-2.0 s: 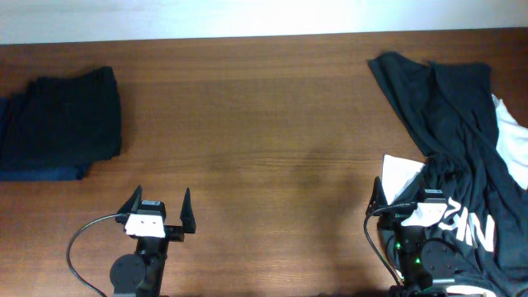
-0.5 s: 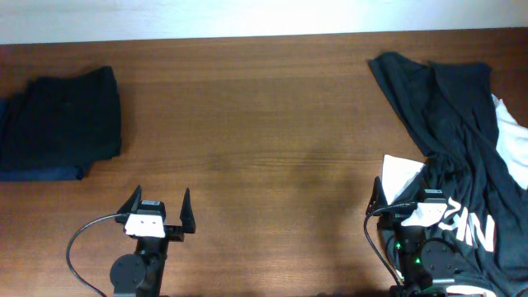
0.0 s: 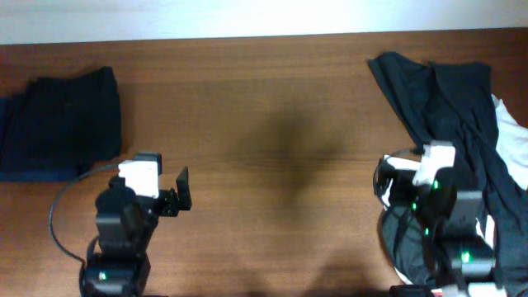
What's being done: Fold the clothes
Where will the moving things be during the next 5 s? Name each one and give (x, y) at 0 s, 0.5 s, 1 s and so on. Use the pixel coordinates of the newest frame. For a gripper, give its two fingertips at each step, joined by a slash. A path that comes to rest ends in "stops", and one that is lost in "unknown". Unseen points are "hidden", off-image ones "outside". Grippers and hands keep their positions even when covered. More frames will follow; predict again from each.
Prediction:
dark Nike T-shirt: (462, 169) (462, 169) (457, 151) (403, 140) (339, 163) (321, 152) (257, 129) (227, 122) (220, 126) (216, 128) (215, 131)
robot's left gripper: (141, 170)/(186, 172) (144, 162)/(187, 163) (144, 162)/(188, 163) (144, 161)/(187, 163) (195, 178)/(228, 176) (163, 103)/(163, 103) (226, 202)/(253, 193) (147, 208)/(147, 208) (136, 210)/(136, 210) (133, 224)/(133, 224) (118, 224)/(118, 224)
robot's right gripper: (381, 163)/(426, 166) (399, 191)/(420, 204) (444, 158)/(445, 158) (280, 124)/(281, 124) (363, 135)/(405, 142) (373, 137)/(416, 145) (373, 137)/(416, 145) (367, 133)/(405, 142) (399, 206)/(400, 206) (345, 129)/(363, 132) (298, 91)/(317, 92)

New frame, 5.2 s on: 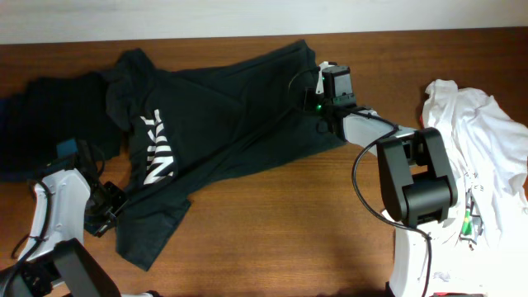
dark Nike T-shirt: (214, 132) (213, 128) (235, 111) (256, 95) (276, 99) (273, 127) stops
robot's left gripper: (118, 224)/(118, 224) (122, 198)/(122, 198) (40, 68)/(40, 68) outside (179, 144)/(179, 144) (144, 203)/(144, 203) (170, 133)/(183, 123) (185, 169)/(208, 172) (202, 128)/(202, 128) (163, 178)/(178, 176) (161, 178)/(161, 178)
robot's right gripper: (301, 94)/(314, 95) (358, 101)/(358, 101) (466, 62)/(466, 62) outside (431, 123)/(431, 123) (414, 195)/(414, 195) (383, 134)/(407, 144) (386, 168)/(395, 172) stops

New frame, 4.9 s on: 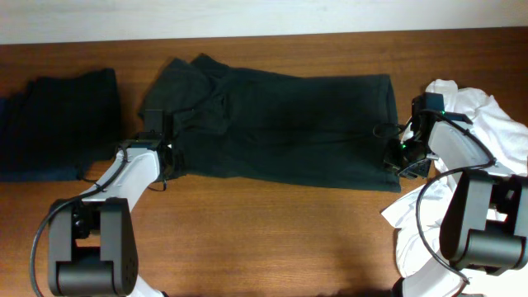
dark Nike T-shirt: (271, 127) (269, 128) (269, 128) (268, 128) (264, 130) (266, 134) (274, 144) (274, 144) (273, 146) (271, 156) (269, 166)
robot's left gripper: (165, 171)/(169, 170) (106, 181)/(118, 180) (150, 159)/(168, 157) (138, 173)/(154, 170) (134, 188)/(142, 187) (141, 215)/(143, 215) (146, 164)/(165, 158) (145, 215)/(160, 209) (150, 189)/(153, 188) (135, 105)/(163, 100) (181, 95)/(193, 94)
robot's right gripper: (386, 169)/(395, 173) (390, 171)/(399, 175) (391, 175)/(400, 178) (391, 179)/(400, 182) (388, 173)/(395, 176) (382, 205)/(387, 206) (390, 224)/(398, 227) (390, 223)/(398, 226) (390, 223)/(398, 226) (397, 164)/(415, 171) (395, 164)/(414, 170)

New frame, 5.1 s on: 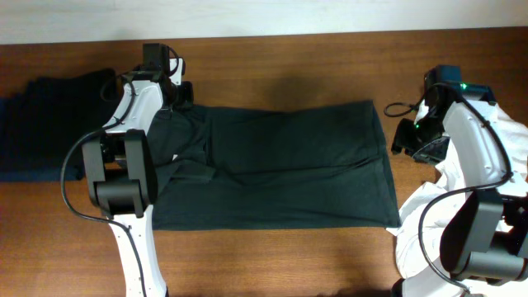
dark Nike T-shirt: (268, 168) (268, 168) (266, 176) (264, 188) (262, 193) (261, 194) (260, 194) (260, 195) (260, 195) (259, 196) (258, 199)
robot's left gripper: (187, 98)/(187, 98) (194, 108)/(194, 108) (186, 124)/(186, 124) (162, 174)/(162, 174) (160, 208)/(169, 207) (170, 156)/(182, 154) (172, 145)/(172, 145) (156, 202)/(156, 202) (125, 194)/(142, 187) (172, 207)/(172, 207) (144, 196)/(173, 185)
robot's right gripper: (394, 154)/(415, 161) (355, 97)/(373, 101) (384, 113)/(384, 113) (407, 163)/(408, 163) (398, 199)/(413, 200) (402, 185)/(420, 190) (402, 185)/(420, 189) (402, 187)/(420, 191) (403, 186)/(426, 192) (402, 186)/(425, 192) (395, 193)/(418, 199)

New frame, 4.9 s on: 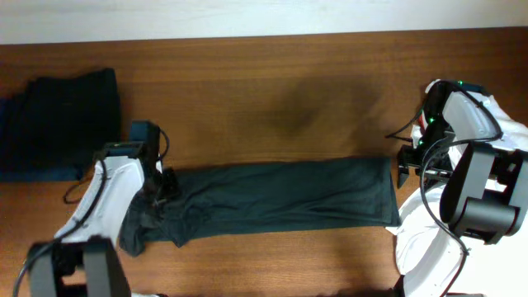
dark Nike T-shirt: (258, 199) (258, 199) (260, 199) (264, 198) (257, 200) (256, 199) (256, 198) (248, 196) (223, 187) (241, 185) (241, 185)
robot's left gripper: (155, 208)/(177, 200) (126, 198)/(155, 182) (126, 198)/(155, 182) (127, 198)/(156, 182) (126, 199)/(157, 181) (126, 199)/(157, 182) (126, 199)/(158, 182) (161, 208)/(192, 201) (135, 169)/(137, 168) (253, 178)/(257, 178) (175, 128)/(196, 122)
robot's right gripper: (399, 187)/(422, 192) (373, 196)/(394, 201) (386, 199)/(386, 199) (330, 186)/(330, 186) (288, 195)/(306, 189) (286, 177)/(295, 174) (287, 171)/(302, 167) (351, 168)/(381, 169) (367, 165)/(397, 167) (367, 166)/(397, 167) (291, 163)/(311, 161)

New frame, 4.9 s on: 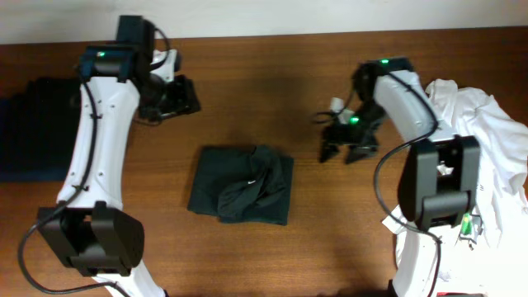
dark Nike T-shirt: (241, 185) (241, 185) (241, 185) (264, 189) (264, 189) (267, 200) (236, 177) (147, 128) (61, 116) (58, 116) (56, 116)
robot's left gripper: (183, 112)/(205, 107) (198, 180)/(216, 175) (198, 181)/(216, 175) (197, 181)/(216, 175) (227, 157)/(244, 157) (214, 182)/(232, 180) (277, 183)/(281, 184) (109, 87)/(109, 87) outside/(36, 84) (180, 126)/(215, 128) (142, 181)/(190, 188)
robot's right gripper: (324, 162)/(347, 164) (292, 166)/(296, 165) (236, 189)/(268, 188) (318, 197)/(341, 200) (264, 203)/(283, 199) (351, 192)/(376, 192) (364, 184)/(393, 186) (364, 184)/(394, 187) (365, 188)/(395, 190) (337, 185)/(377, 188) (402, 205)/(456, 206)

